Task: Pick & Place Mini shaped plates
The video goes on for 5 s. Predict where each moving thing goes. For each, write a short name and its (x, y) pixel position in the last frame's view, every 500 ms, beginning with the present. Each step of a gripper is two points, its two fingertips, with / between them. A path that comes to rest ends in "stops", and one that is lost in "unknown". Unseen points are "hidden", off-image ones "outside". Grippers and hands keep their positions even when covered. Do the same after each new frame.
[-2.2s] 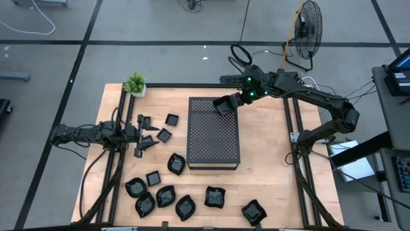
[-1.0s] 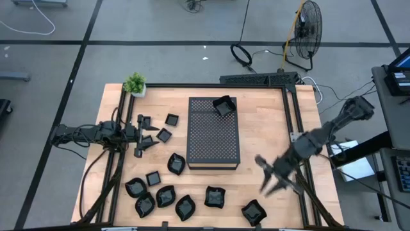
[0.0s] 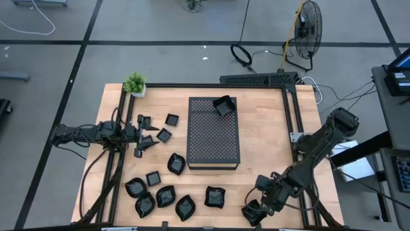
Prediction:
black wavy square bowl: (254, 212) (255, 212) (256, 211) (257, 209) (256, 209) (256, 209) (256, 209) (256, 210) (254, 210) (230, 154) (224, 100)
robot's right gripper: (261, 202)/(264, 195) (259, 206)/(261, 199) (259, 206)/(261, 200) (260, 201)/(260, 201) (259, 197)/(259, 197) (259, 204)/(257, 195) (258, 202)/(257, 196) (259, 200)/(259, 200) (255, 201)/(255, 201) (233, 153)/(233, 153) (233, 97)/(233, 97)

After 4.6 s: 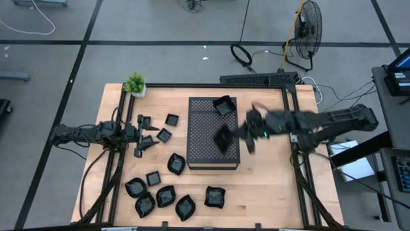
black wavy square bowl: (224, 139) (223, 101) (221, 104) (222, 106) (220, 110) stops
robot's left gripper: (160, 130)/(160, 142) (160, 130)/(160, 142) (160, 130)/(160, 142) (160, 130)/(160, 142) (160, 130)/(160, 142) (160, 130)/(160, 142) (157, 126)/(156, 138) (155, 124)/(153, 136) (156, 116)/(158, 123) (156, 116)/(164, 117) (164, 114)/(173, 116)
robot's right gripper: (229, 133)/(229, 133) (231, 97)/(231, 97) (229, 101)/(229, 101) (230, 102)/(231, 102) (231, 110)/(232, 107) (250, 127)/(250, 123) (255, 131)/(255, 128) (255, 134)/(254, 131) (253, 135)/(253, 132) (253, 126)/(254, 123) (252, 127)/(252, 124)

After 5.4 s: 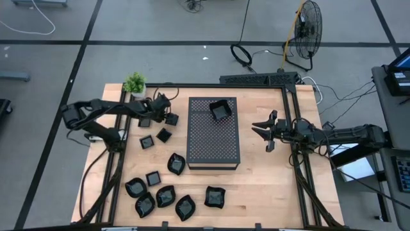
small black square dish: (172, 119) (170, 119) (172, 112) (186, 107) (196, 110) (198, 112) stops
robot's left gripper: (164, 117)/(172, 119) (166, 118)/(167, 119) (169, 109)/(169, 109) (182, 103)/(182, 103) (194, 106)/(194, 106) (195, 108)/(195, 108) (188, 103)/(193, 107) (140, 113)/(148, 115) (146, 121)/(153, 122) (137, 120)/(144, 121) (141, 122)/(148, 123)

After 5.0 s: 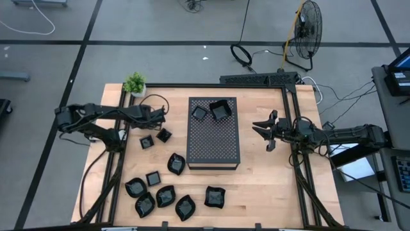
small black square dish: hidden (147, 121) (147, 121) (148, 121) (151, 121) (154, 121) stops
robot's left gripper: (141, 122)/(148, 123) (156, 121)/(163, 123) (146, 121)/(153, 122) (147, 122)/(153, 124) (152, 119)/(159, 121) (152, 122)/(159, 122) (151, 121)/(157, 122) (146, 120)/(153, 121) (142, 115)/(149, 117) (143, 117)/(150, 119) (146, 118)/(151, 119)

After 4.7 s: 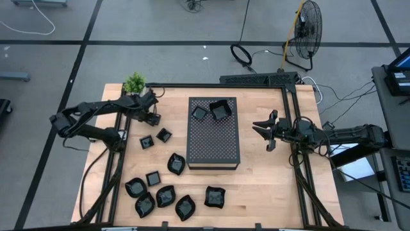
small black square dish: (154, 119) (157, 115) (167, 101) (190, 104) (198, 110) stops
robot's left gripper: (144, 118)/(151, 120) (149, 118)/(149, 118) (161, 103)/(161, 103) (186, 103)/(186, 103) (192, 109)/(192, 109) (192, 108)/(192, 108) (190, 103)/(193, 106) (159, 115)/(164, 118) (145, 139)/(151, 140) (146, 142)/(151, 143) (143, 145)/(149, 146)

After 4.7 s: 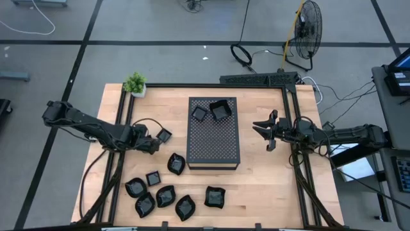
small black square dish: (147, 142) (149, 142) (151, 142) (153, 142) (154, 141) (154, 141) (155, 140) (159, 139) (163, 134) (168, 129) (173, 124)
robot's left gripper: (144, 144)/(150, 144) (144, 145)/(150, 145) (146, 141)/(152, 141) (159, 140)/(165, 141) (154, 135)/(160, 137) (149, 137)/(154, 139) (149, 138)/(154, 140) (148, 140)/(154, 142) (151, 145)/(155, 146) (158, 144)/(158, 144) (170, 122)/(170, 122)

